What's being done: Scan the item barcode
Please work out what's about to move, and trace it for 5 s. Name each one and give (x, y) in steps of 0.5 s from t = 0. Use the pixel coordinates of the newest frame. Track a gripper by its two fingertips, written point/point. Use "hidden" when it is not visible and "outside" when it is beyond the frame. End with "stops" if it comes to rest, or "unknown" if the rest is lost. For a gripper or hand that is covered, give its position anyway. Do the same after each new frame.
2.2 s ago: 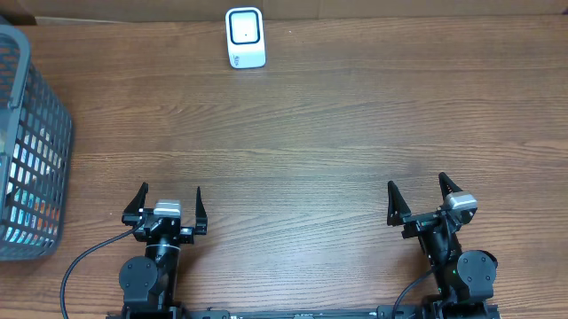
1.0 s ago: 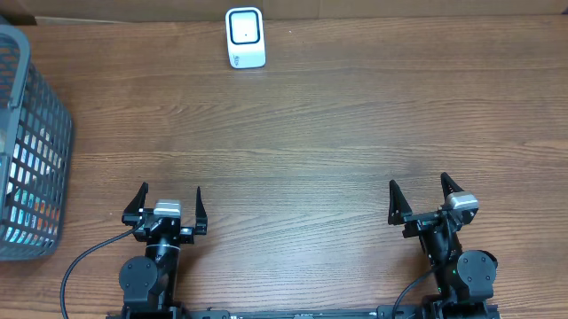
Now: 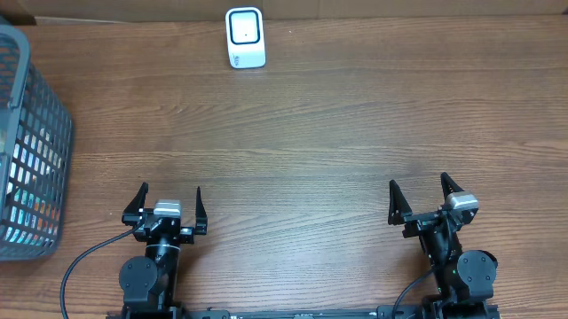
robot's left gripper: (147, 184)/(197, 188) (147, 184)/(197, 188) (149, 185)/(198, 187) (149, 148)/(200, 154) (139, 91)/(195, 96) (18, 119)/(65, 81) outside outside outside outside outside

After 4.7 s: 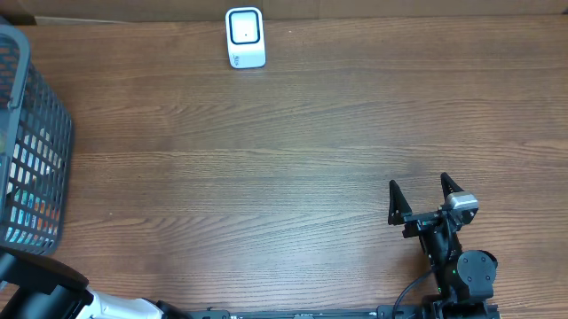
small orange packet: (45, 212) (45, 212) (45, 212) (45, 212) (45, 212) (47, 215) (53, 218) (58, 220) (46, 217) (22, 209) (34, 134)
large teal packet: (25, 222) (25, 222) (25, 222) (25, 222) (25, 222) (25, 222) hidden hidden hidden (43, 218) (43, 218)
robot's left gripper: outside outside outside outside/(20, 183) outside/(24, 186) (10, 232)/(35, 190) (10, 230)/(38, 190) (23, 227)/(49, 195) (49, 221)/(57, 211) (18, 195)/(18, 195) outside

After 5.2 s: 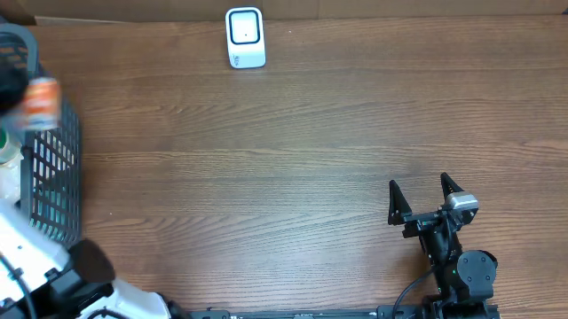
small orange packet: (39, 104) (225, 113) (241, 125) (257, 136) (272, 147) stops
large teal packet: (43, 218) (43, 218) (43, 218) (43, 218) (43, 218) (43, 218) (43, 218) (43, 218) (44, 220) (73, 172) (109, 112)
robot's left gripper: (38, 76)/(38, 76) (239, 95)/(240, 95) (247, 124)/(285, 130) (63, 74)/(116, 55) outside outside/(13, 174) outside/(33, 193) (33, 222)/(69, 201) (45, 215)/(56, 209) (15, 200)/(25, 193) outside

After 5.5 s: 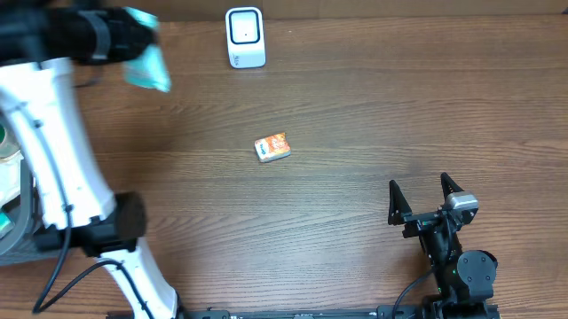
large teal packet: (145, 51) (176, 87) (207, 122) (238, 157) stops
small teal tissue pack: (3, 222) (3, 222) (3, 222) (3, 222) (3, 222) (3, 222) (3, 222) hidden hidden hidden (201, 118)
beige and brown snack bag: (9, 182) (9, 182) (9, 182) (9, 182) (9, 182) (9, 182) (9, 182) (9, 182) (9, 180) (12, 174) (15, 167)
jar with green lid: (5, 141) (5, 141) (5, 141) (5, 141) (5, 141) (5, 141) (5, 141) (5, 141) (9, 139) (27, 128) (45, 117)
robot's left gripper: (154, 44)/(165, 42) (225, 126)/(236, 126) (224, 150)/(257, 147) (216, 136)/(252, 128) (28, 117)/(74, 81) outside outside/(4, 210) outside/(7, 225) (10, 212)/(12, 211) (33, 63)/(34, 62) (149, 86)/(150, 86)

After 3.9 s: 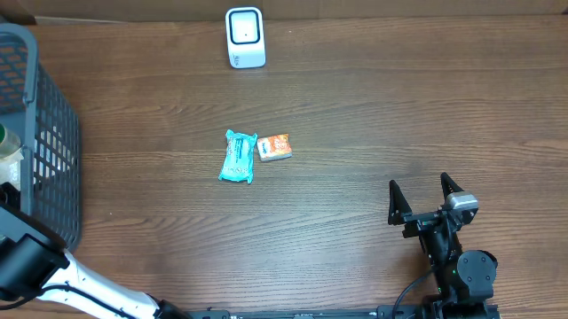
small teal tissue pack: hidden hidden hidden (212, 142) (212, 155) stops
beige and brown snack bag: (9, 182) (12, 175) (14, 169) (16, 165) stops
jar with green lid: (5, 141) (23, 130) (42, 119) (52, 113) (52, 113) hidden (52, 113) stops
robot's left gripper: (9, 229)/(10, 228) (22, 82)/(23, 80) (120, 72)/(121, 72) (208, 150)/(210, 150) (184, 148)/(219, 147) (51, 32)/(114, 26) outside outside/(34, 152) (13, 184)/(59, 166) (2, 172)/(46, 159) (2, 170)/(31, 162)

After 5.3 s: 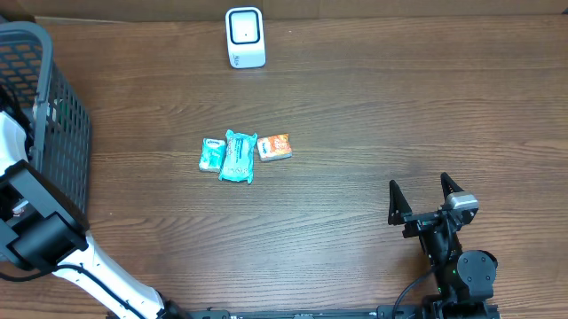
beige and brown snack bag: (14, 163) (10, 144) (22, 108) (251, 69) (306, 133) (319, 143) (310, 139) (309, 137) stops
robot's left gripper: (9, 170)/(21, 166) (5, 160)/(6, 160) outside (244, 75)/(245, 75) (317, 135)/(317, 135) (322, 139)/(322, 139) (307, 138)/(313, 137) (267, 84)/(316, 84) outside/(1, 38) outside/(29, 88) (15, 122)/(47, 98)

